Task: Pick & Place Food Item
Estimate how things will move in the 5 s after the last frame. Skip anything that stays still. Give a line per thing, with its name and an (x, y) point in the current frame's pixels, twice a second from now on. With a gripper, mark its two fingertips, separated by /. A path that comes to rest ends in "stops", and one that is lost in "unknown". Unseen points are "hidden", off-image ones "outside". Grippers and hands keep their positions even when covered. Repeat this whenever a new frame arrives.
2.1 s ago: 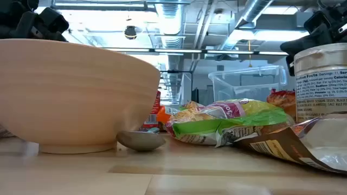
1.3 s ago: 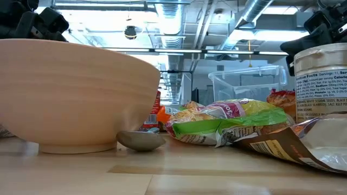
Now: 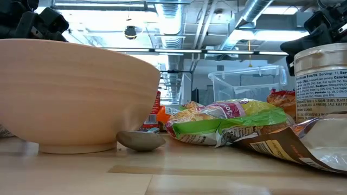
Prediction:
robot's left gripper: (94, 56)/(94, 56) (94, 56)/(94, 56) (95, 54)/(94, 54) (98, 8)/(98, 8) outside outside outside outside outside outside outside
robot's right gripper: (282, 48)/(281, 48) (282, 48)/(281, 48) (282, 48)/(281, 48) (282, 48)/(281, 48) (280, 37)/(280, 38) outside outside outside outside outside outside

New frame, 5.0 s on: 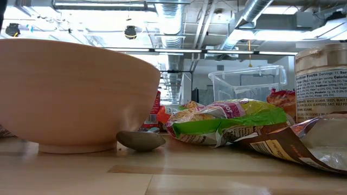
green and yellow ramen packet: (194, 114) (194, 114) (194, 114) (194, 114) (197, 99) (199, 84) (195, 35) (191, 1) hidden hidden hidden
orange snack packet: (171, 116) (171, 116) (171, 116) (171, 116) (167, 117) (162, 118) stops
robot's left gripper: outside (209, 51)/(218, 41) (203, 88)/(213, 84) (195, 99)/(208, 99) (189, 108)/(194, 108) (194, 79)/(194, 79) (183, 23)/(183, 23) outside outside outside outside

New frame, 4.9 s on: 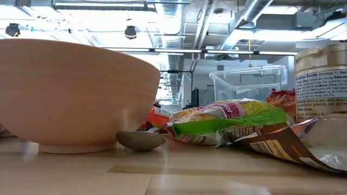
green and yellow ramen packet: hidden hidden hidden hidden hidden (240, 3) (250, 31) (255, 68) (256, 86) (255, 94) (253, 99)
robot's right gripper: outside outside outside outside outside outside (248, 34)/(249, 37) (248, 65)/(249, 67) (252, 87)/(253, 87) (250, 88)/(251, 89) (248, 91)/(250, 92)

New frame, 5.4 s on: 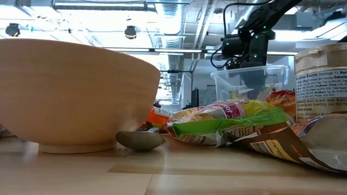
clear plastic bin: (250, 95) (254, 94) (257, 94) (260, 94) stops
robot's right gripper: (249, 104)/(250, 105) (249, 103)/(250, 104) (252, 103)/(252, 104) (251, 89)/(253, 92) (250, 71)/(254, 78) (259, 16)/(260, 32) outside/(308, 11) outside outside outside outside

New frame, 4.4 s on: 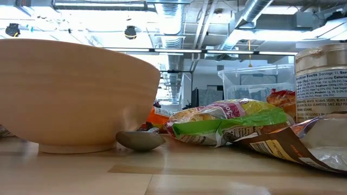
red and yellow ramen packet: (294, 107) (294, 107) (294, 109) (299, 107) (312, 101) (313, 54) (289, 48) (266, 42) (261, 59) (260, 78) (258, 84)
robot's right gripper: outside outside outside/(343, 90) outside outside outside (296, 2)/(296, 2) (276, 24)/(276, 24) (267, 46)/(267, 46) (269, 68)/(269, 68) (265, 69)/(265, 69)

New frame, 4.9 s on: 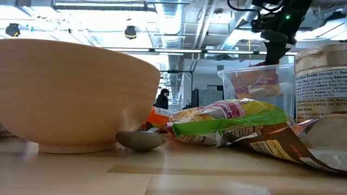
red and yellow ramen packet: (256, 81) (265, 94) (268, 100) (268, 100) (268, 100) (268, 101) (268, 103) (269, 108) (269, 109) (269, 113) (269, 115)
robot's right gripper: (265, 69)/(265, 69) (264, 69)/(266, 69) (260, 56)/(266, 60) (264, 26)/(265, 30) (266, 65)/(266, 65) (262, 78)/(262, 78) (268, 94)/(268, 94) (267, 101)/(267, 101) (268, 103)/(268, 103) (265, 101)/(265, 101) (268, 110)/(268, 110)

